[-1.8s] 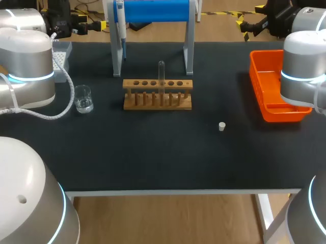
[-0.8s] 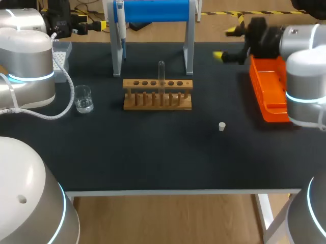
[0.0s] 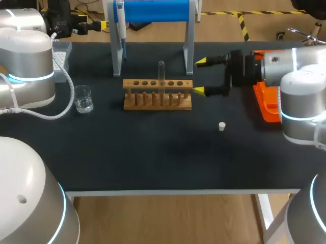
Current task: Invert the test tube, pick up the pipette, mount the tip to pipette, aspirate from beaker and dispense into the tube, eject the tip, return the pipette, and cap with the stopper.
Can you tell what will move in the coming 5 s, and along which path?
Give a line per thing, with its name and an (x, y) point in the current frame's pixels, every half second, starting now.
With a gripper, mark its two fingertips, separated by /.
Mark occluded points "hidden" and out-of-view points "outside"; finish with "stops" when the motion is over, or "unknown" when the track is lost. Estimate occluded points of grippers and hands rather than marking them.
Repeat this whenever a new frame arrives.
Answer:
robot's left gripper: (88, 18)/(104, 23) (95, 22)/(111, 29) (121, 56)/(136, 70) (124, 76)/(141, 90) stops
robot's right gripper: (192, 89)/(194, 67) (191, 90)/(193, 67) (191, 90)/(193, 67) (191, 90)/(193, 67) (192, 87)/(194, 65) (177, 82)/(177, 62) (165, 81)/(163, 63) (157, 79)/(155, 63) (153, 77)/(153, 66) (154, 74)/(153, 70) (154, 72)/(153, 68)

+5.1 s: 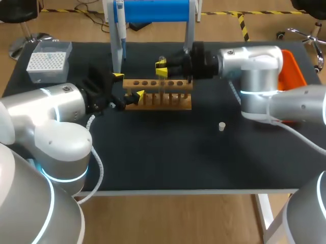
clear glass test tube: (162, 78) (162, 74) (165, 68) (168, 65) (170, 66) (171, 68) (174, 72) (181, 71) (186, 69) (186, 70) (185, 72)
robot's right gripper: (154, 71)/(154, 67) (154, 65)/(154, 62) (155, 58)/(155, 54) (162, 53)/(162, 49) (163, 53)/(163, 50) (161, 52)/(162, 52) (161, 52)/(162, 54) (167, 55)/(168, 60) (173, 54)/(173, 59) (173, 54)/(172, 59) (172, 57)/(172, 62)

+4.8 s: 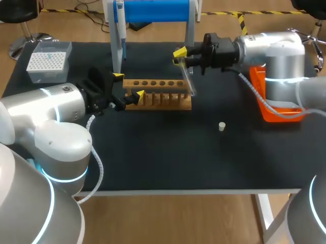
robot's left gripper: (125, 77)/(142, 91) (125, 77)/(142, 91) (125, 77)/(142, 91) (137, 66)/(153, 88) (138, 66)/(151, 91) (154, 64)/(163, 92) (157, 65)/(162, 92) (166, 76)/(164, 96) (179, 77)/(174, 99) (192, 80)/(188, 101) (196, 77)/(191, 97)

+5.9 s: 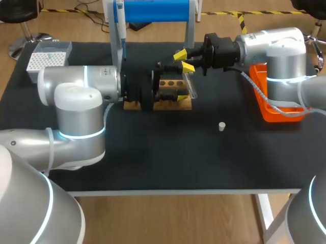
robot's left gripper: (194, 72)/(190, 93) (196, 73)/(192, 91) (196, 77)/(194, 91) (195, 84)/(194, 88) stops
robot's right gripper: (172, 59)/(172, 64) (172, 59)/(172, 64) (172, 59)/(172, 64) (172, 59)/(172, 64) (172, 55)/(172, 68) (179, 51)/(178, 67) (191, 63)/(193, 68) (194, 73)/(198, 75) (191, 98)/(199, 87) (185, 98)/(194, 85) (183, 100)/(193, 86)

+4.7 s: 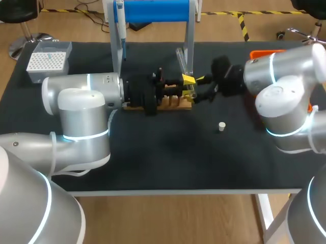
clear glass test tube: (186, 73) (185, 72) (183, 71) (179, 68) (173, 65) (164, 60) stops
robot's left gripper: (195, 84)/(194, 88) (195, 84)/(194, 88) (195, 83)/(194, 88) (185, 66)/(185, 72) (183, 62)/(182, 69) (174, 51)/(174, 58) (167, 46)/(168, 51) (168, 47)/(170, 52) (166, 41)/(168, 45) stops

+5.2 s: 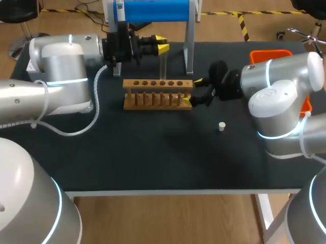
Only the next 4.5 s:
clear glass test tube: (163, 60) (163, 62) (163, 64) (164, 65) (164, 65) (164, 66) (163, 69) (162, 70) (162, 71) (162, 73)
robot's left gripper: (168, 41)/(169, 45) (167, 44)/(168, 48) (167, 47)/(168, 51) (168, 51)/(169, 55) (168, 51)/(169, 55) (169, 53)/(170, 57) (167, 56)/(168, 60) (166, 56)/(167, 60) (166, 57)/(168, 61) (165, 60)/(167, 64)

